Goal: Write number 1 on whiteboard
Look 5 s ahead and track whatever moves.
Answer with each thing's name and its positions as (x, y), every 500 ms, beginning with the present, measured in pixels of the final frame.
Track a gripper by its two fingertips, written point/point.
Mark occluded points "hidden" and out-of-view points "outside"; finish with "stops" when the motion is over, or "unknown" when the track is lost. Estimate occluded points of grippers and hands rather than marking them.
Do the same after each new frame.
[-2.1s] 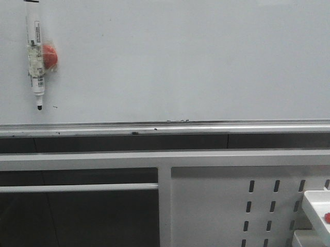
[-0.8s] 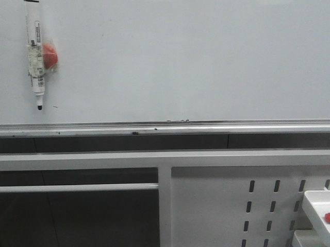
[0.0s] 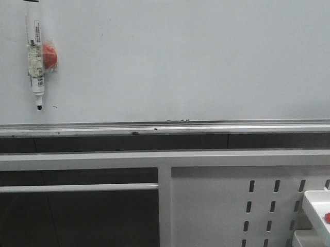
white marker with taped red magnet: (38, 55) (38, 55) (38, 55) (38, 55) (38, 55) (44, 56) (94, 9) (87, 9) (84, 13) (77, 27) (122, 10)
left gripper: outside outside outside (38, 61)/(14, 55) (62, 66)/(34, 51) (58, 71)/(42, 58) (105, 18)/(88, 10) (90, 27)/(76, 15) (86, 32)/(73, 19) (77, 51)/(64, 34) outside

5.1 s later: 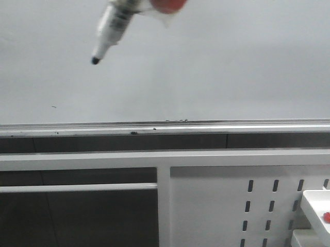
white marker with taped red magnet: (131, 6) (203, 1) (201, 1) (208, 2) (211, 36) (217, 94) (101, 39) hidden (14, 9) (23, 3) (26, 2)
right gripper: outside outside (260, 29)/(243, 0) (258, 32)/(242, 0) (245, 75)/(229, 31) (226, 144)/(207, 83) (129, 3)/(107, 4) outside outside outside outside

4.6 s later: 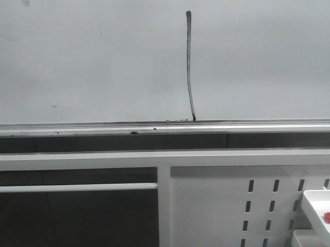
white marker with taped red magnet: (25, 2) (26, 2) (28, 1) hidden (1, 5) (37, 6) (97, 6) (147, 28) (136, 35) (131, 37) (130, 35)
left gripper: outside outside outside outside outside outside (112, 10)/(98, 14) (176, 25)/(162, 55) (159, 20)/(146, 58) (152, 19)/(140, 59) (153, 22)/(141, 57)

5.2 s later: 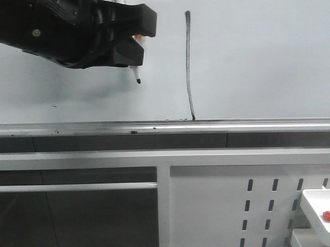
white marker with taped red magnet: (130, 34) (126, 32) (122, 30) stops
left gripper: (154, 23)/(142, 56) (155, 17)/(150, 52) (157, 11)/(158, 47) (75, 1)/(37, 13) outside outside outside outside outside outside outside

